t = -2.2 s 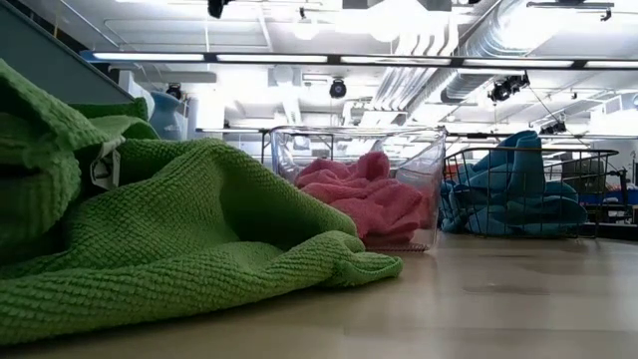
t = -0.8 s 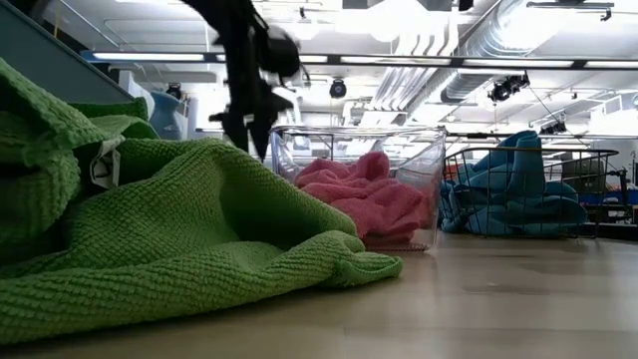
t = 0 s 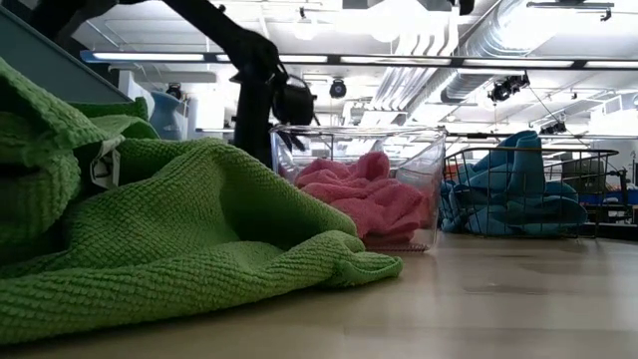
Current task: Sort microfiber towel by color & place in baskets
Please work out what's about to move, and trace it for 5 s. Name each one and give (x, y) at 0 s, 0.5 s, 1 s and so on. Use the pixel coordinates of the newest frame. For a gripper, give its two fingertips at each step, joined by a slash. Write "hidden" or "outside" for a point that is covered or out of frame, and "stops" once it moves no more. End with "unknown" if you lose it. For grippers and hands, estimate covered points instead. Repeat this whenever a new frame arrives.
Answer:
green microfiber towel: hidden hidden hidden hidden hidden hidden (247, 132) (286, 61) (317, 5) hidden (36, 16)
left gripper: (244, 205)/(257, 208) (230, 197)/(258, 203) (228, 207)/(251, 212) (226, 217)/(244, 221) (231, 219)/(239, 221) (232, 175)/(240, 177) (234, 80)/(241, 78) outside outside outside outside
right gripper: (451, 3)/(466, 15) (442, 2)/(466, 19) (437, 1)/(466, 20) (432, 0)/(466, 21) (431, 0)/(466, 21) (431, 0)/(466, 21) (431, 0)/(466, 21) (430, 0)/(466, 21) (425, 0)/(457, 18) (410, 1)/(419, 3) (410, 8)/(414, 11)

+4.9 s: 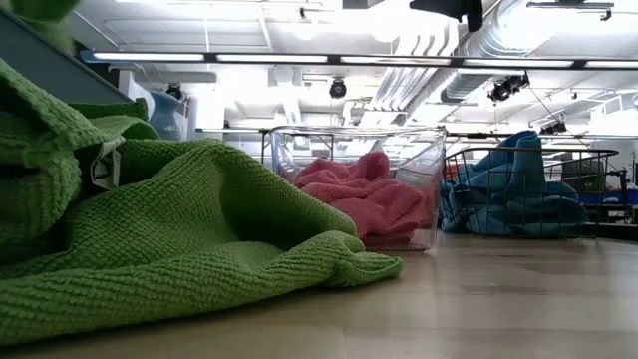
green microfiber towel: (42, 14) (12, 22) (58, 52) hidden hidden hidden hidden hidden hidden hidden hidden
left gripper: outside outside (42, 22)/(52, 24) (16, 40)/(40, 42) (19, 102)/(48, 107) (21, 81)/(49, 85) outside outside (221, 9)/(228, 10) (223, 2)/(229, 3) (219, 6)/(226, 7)
right gripper: (409, 4)/(413, 7) (414, 23)/(417, 27) (413, 14)/(418, 40) (411, 8)/(417, 41) (411, 8)/(417, 42) (411, 8)/(417, 42) (410, 9)/(415, 32) (409, 12)/(412, 15) (454, 13)/(462, 14) (453, 11)/(461, 12) outside

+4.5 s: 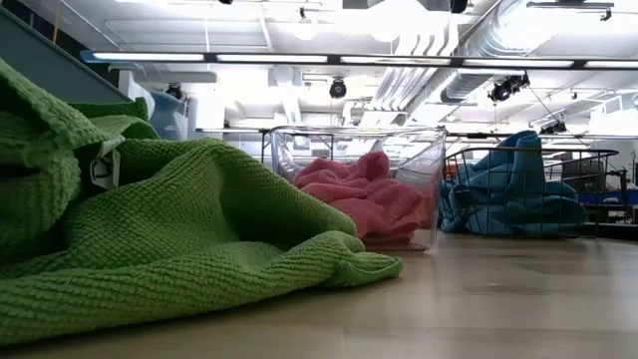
green microfiber towel: hidden hidden hidden hidden hidden hidden (622, 135) (563, 25) (343, 14) (352, 15) (357, 12)
left gripper: (223, 2)/(229, 3) (219, 6)/(226, 7) (215, 9)/(222, 11) (213, 10)/(221, 12) (213, 11)/(221, 13) (213, 11)/(221, 13) (213, 11)/(221, 13) (213, 11)/(221, 13) outside outside outside

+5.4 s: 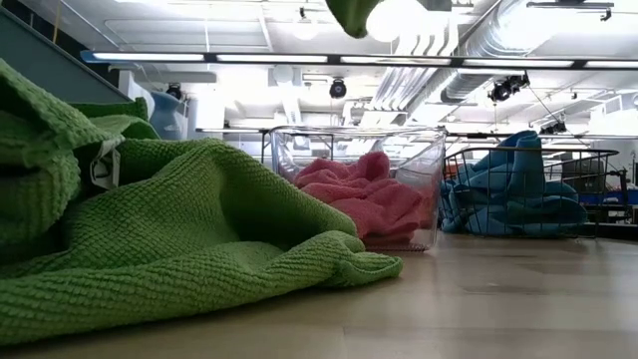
green microfiber towel: (352, 12) (332, 10) (326, 4) hidden hidden hidden (337, 9) (269, 12) (187, 16) hidden (34, 16)

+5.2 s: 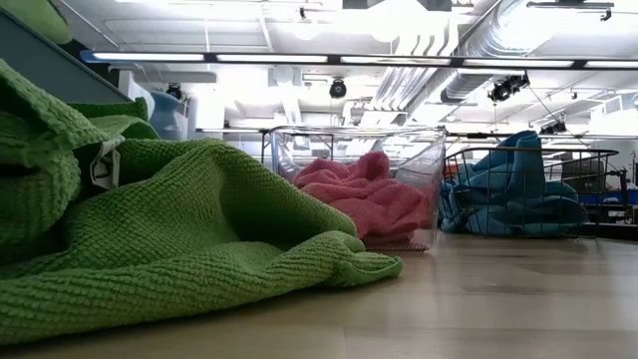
green microfiber towel: (34, 16) (54, 23) (34, 24) (50, 34) hidden hidden hidden (23, 29) (26, 27) (28, 26) hidden
left gripper: outside outside outside outside outside (18, 58)/(40, 62) (25, 61)/(43, 65) (20, 24)/(30, 28) outside outside outside

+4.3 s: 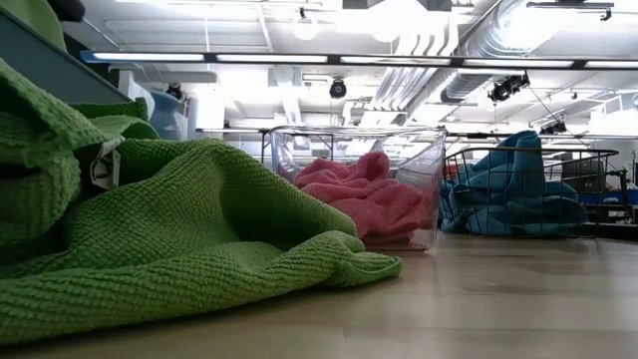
green microfiber towel with white tag: (145, 221) (145, 221) (145, 221) (145, 221) (145, 221) (145, 221) (145, 221) (145, 221) (145, 224) (148, 236) (155, 247)
left gripper: outside outside outside outside outside outside outside (212, 30)/(223, 33) (177, 169)/(196, 159) (161, 252)/(185, 233) (167, 274)/(187, 259)

